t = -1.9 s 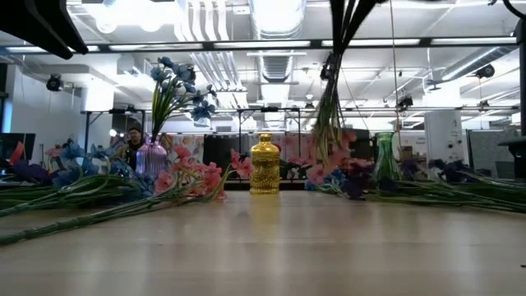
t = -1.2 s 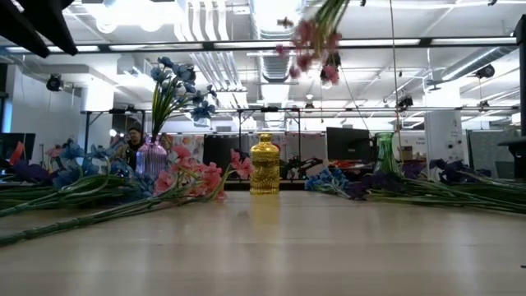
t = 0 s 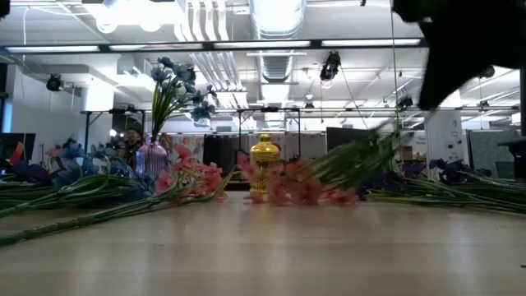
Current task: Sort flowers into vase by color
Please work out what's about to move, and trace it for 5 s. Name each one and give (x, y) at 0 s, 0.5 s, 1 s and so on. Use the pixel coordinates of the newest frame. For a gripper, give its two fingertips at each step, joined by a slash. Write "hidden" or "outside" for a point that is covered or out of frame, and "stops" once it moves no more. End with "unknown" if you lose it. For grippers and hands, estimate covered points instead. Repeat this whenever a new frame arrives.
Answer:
pink flower bunch: (337, 168) (341, 179) (344, 186) (349, 187) (343, 187) (342, 186) (342, 186) (342, 187) (340, 184) (339, 118) (323, 57)
robot's right gripper: (423, 117)/(423, 117) (466, 161)/(467, 161) (396, 168)/(402, 168) (385, 216)/(393, 207) (374, 216)/(380, 212) (370, 209)/(381, 204) (368, 197)/(383, 196) (375, 222)/(387, 216) (378, 215)/(380, 214) (354, 134)/(355, 134) (300, 19)/(301, 20)

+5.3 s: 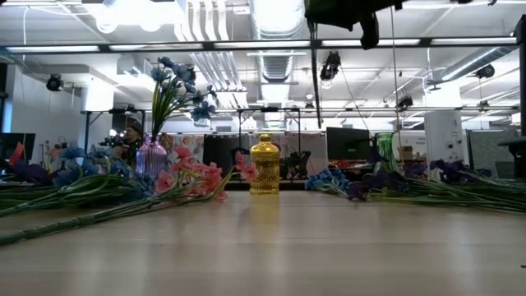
pink flower bunch: (314, 21) (349, 18) (379, 21) (385, 30) (386, 34) (386, 37) (387, 41) (388, 45) (390, 50) (392, 54) (395, 58)
robot's right gripper: (305, 19)/(305, 20) (337, 24)/(338, 24) (376, 27)/(377, 27) (380, 39)/(381, 39) (380, 44)/(381, 44) (380, 46)/(381, 46) (381, 51)/(381, 51) (380, 52)/(383, 52) (377, 53)/(387, 54) (373, 51)/(388, 52) (375, 49)/(397, 48)

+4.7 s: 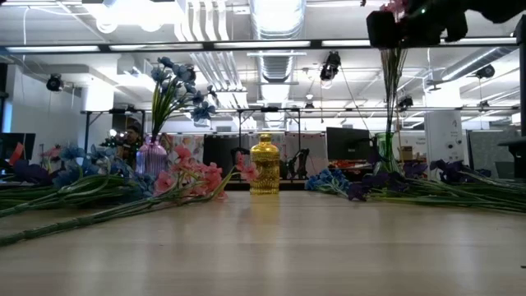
robot's right gripper: (379, 48)/(398, 47) (374, 51)/(398, 50) (368, 30)/(394, 33) (368, 22)/(394, 27) (368, 13)/(393, 19) (372, 17)/(398, 25) outside/(395, 13) outside outside outside outside

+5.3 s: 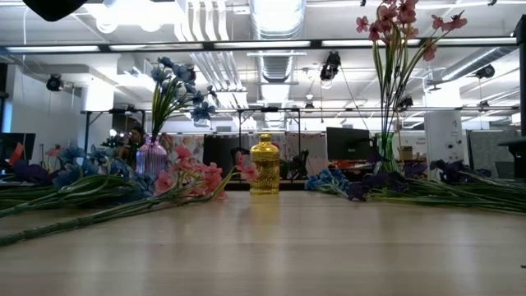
dark purple flower bunch: (419, 191) (419, 191) (419, 191) (419, 191) (419, 191) (419, 191) (415, 188) (407, 170) (390, 95) (361, 38) (313, 25)
robot's left gripper: outside outside (120, 16)/outside (113, 11)/outside (114, 11)/outside (114, 11)/outside (114, 11)/outside (114, 12)/outside (114, 14)/outside (114, 14)/outside (126, 10)/outside
robot's right gripper: outside outside outside (439, 185)/(473, 178) (428, 202)/(463, 197) (443, 212)/(469, 207) (451, 212)/(456, 211) (441, 190)/(444, 190) (433, 99)/(434, 100) (379, 6)/(379, 10) (297, 16)/(298, 18)

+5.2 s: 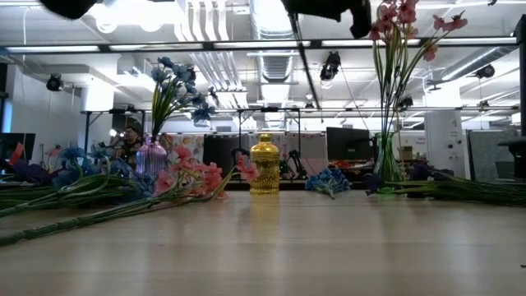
dark purple flower bunch: (294, 21) (276, 13) (280, 17) (278, 31) (269, 42) (266, 47) (267, 46) (264, 41) (262, 44) (261, 48) (261, 51)
robot's right gripper: (282, 12)/(284, 13) (269, 19)/(270, 19) (273, 30)/(274, 30) (279, 38)/(279, 38) (266, 49)/(267, 49) (265, 57)/(265, 57) (265, 58)/(265, 58) (263, 49)/(263, 49) (261, 54)/(261, 54) (260, 56)/(260, 56) (261, 60)/(262, 60)

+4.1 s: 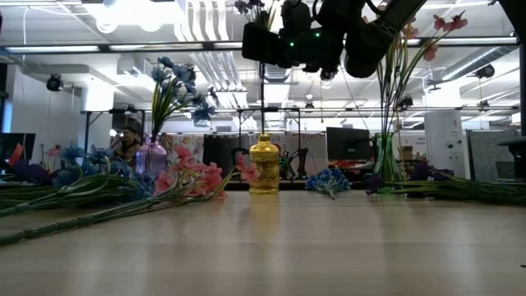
dark purple flower bunch: (261, 45) (261, 49) (261, 52) (259, 61) (256, 77) (250, 89) stops
robot's left gripper: outside outside outside outside outside outside outside outside (136, 12)/outside (61, 124)/(70, 111) (50, 166)/(68, 160)
robot's right gripper: (261, 54)/(261, 54) (259, 57)/(259, 57) (261, 60)/(263, 60) (256, 67)/(265, 68) (251, 77)/(265, 77) (251, 82)/(271, 80) (242, 78)/(264, 75) (229, 72)/(250, 70) (244, 61)/(262, 60) (303, 34)/(310, 35) (324, 19)/(325, 23)

